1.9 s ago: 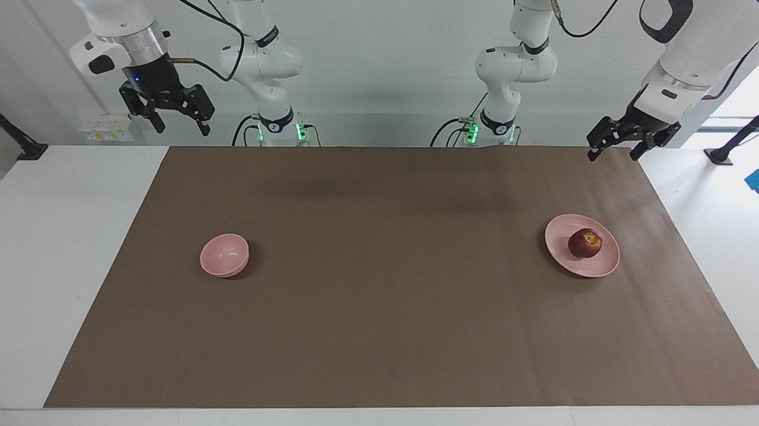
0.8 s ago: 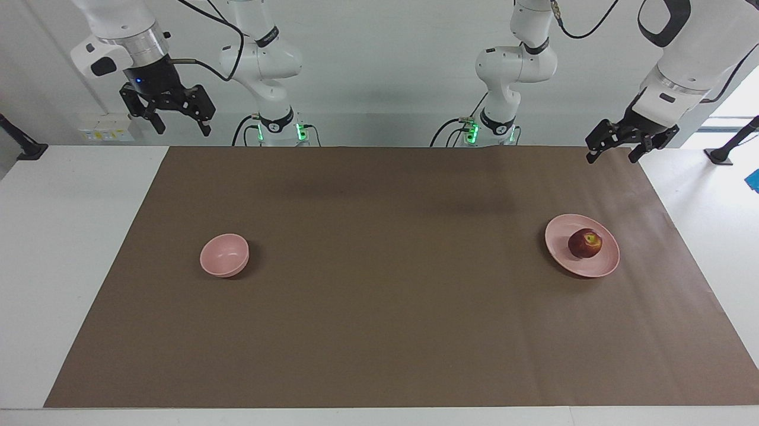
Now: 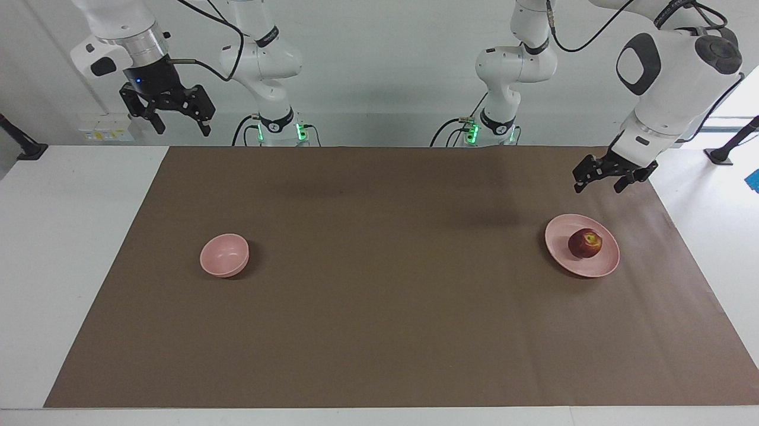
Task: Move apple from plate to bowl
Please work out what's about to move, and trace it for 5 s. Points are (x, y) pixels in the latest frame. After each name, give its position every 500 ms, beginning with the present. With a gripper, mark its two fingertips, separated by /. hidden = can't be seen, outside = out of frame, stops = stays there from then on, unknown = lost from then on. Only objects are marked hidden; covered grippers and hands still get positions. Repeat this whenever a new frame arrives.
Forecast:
red apple: (585, 244) (585, 244) (585, 244) (585, 244) (585, 244) (584, 243) (589, 235) (602, 222) (605, 217) (595, 216) (548, 200)
robot's left gripper: (575, 199)/(611, 200) (576, 217)/(611, 218) (574, 237)/(608, 238) (569, 244)/(601, 245) (565, 246)/(597, 247) (566, 247)/(591, 248) (570, 239)/(597, 240) (585, 224)/(613, 225) (591, 226)/(617, 222) (578, 224)/(603, 217) (531, 202)/(554, 199)
robot's right gripper: (164, 131)/(206, 133) (163, 131)/(206, 133) (163, 131)/(206, 133) (164, 131)/(206, 133) (164, 131)/(206, 133) (163, 131)/(206, 133) (163, 130)/(206, 133) (171, 130)/(213, 130) (219, 153)/(257, 146) (247, 163)/(281, 149) (268, 163)/(297, 143)

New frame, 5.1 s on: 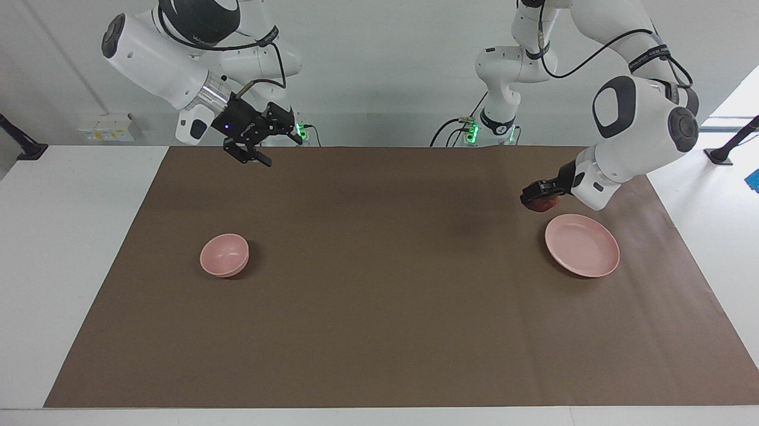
red apple: (540, 198) (472, 181) (436, 174) (386, 167) (349, 159) (330, 145) (323, 137) (320, 134) stops
robot's left gripper: (523, 201)/(545, 197) (458, 189)/(477, 181) (410, 180)/(423, 167) (369, 177)/(376, 159) (338, 169)/(345, 150) (316, 155)/(324, 137) (307, 144)/(316, 127) stops
robot's right gripper: (271, 163)/(300, 143) (283, 166)/(306, 141) (300, 172)/(314, 145) (317, 161)/(328, 140) (320, 156)/(331, 138) (322, 155)/(332, 138) (322, 153)/(333, 135) (319, 145)/(327, 125) stops

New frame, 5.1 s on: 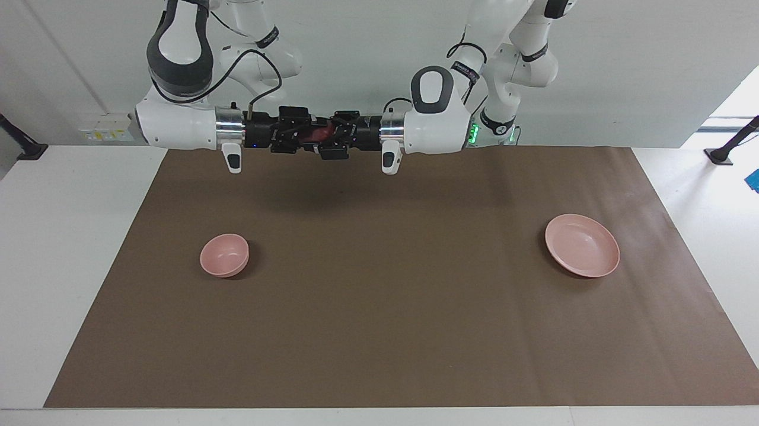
red apple: (317, 134) (308, 140) (299, 146) (262, 178) (233, 211) (225, 230) (223, 251) stops
robot's left gripper: (303, 143)/(313, 123) (312, 153)/(323, 131) (346, 184)/(360, 166) (370, 198)/(392, 185) (398, 205)/(425, 198) (454, 208)/(484, 206) (509, 210)/(544, 213) (556, 212)/(594, 214) (594, 192)/(632, 192) (607, 163)/(644, 162) (600, 152)/(637, 150)
robot's right gripper: (317, 142)/(327, 124) (314, 144)/(324, 126) (277, 164)/(293, 149) (239, 193)/(263, 183) (216, 216)/(247, 206) (200, 245)/(233, 233) (204, 260)/(234, 247) stops

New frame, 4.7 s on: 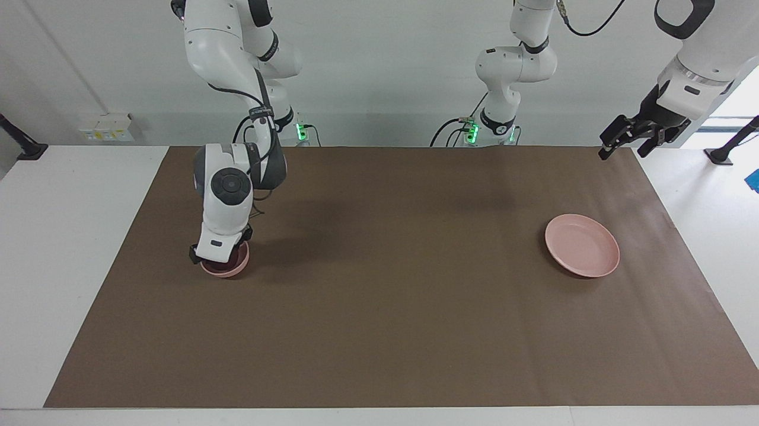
robot's left gripper: (604, 156)/(641, 154) (599, 152)/(636, 150) (597, 151)/(636, 150) (598, 143)/(638, 143) stops
robot's right gripper: (205, 260)/(233, 247) (205, 260)/(234, 247) (203, 260)/(235, 246) (203, 255)/(238, 242) (198, 217)/(239, 216) (217, 183)/(258, 183) (181, 123)/(225, 126) (168, 113)/(211, 116) (172, 115)/(215, 117) (170, 122)/(214, 122) (163, 121)/(206, 122)

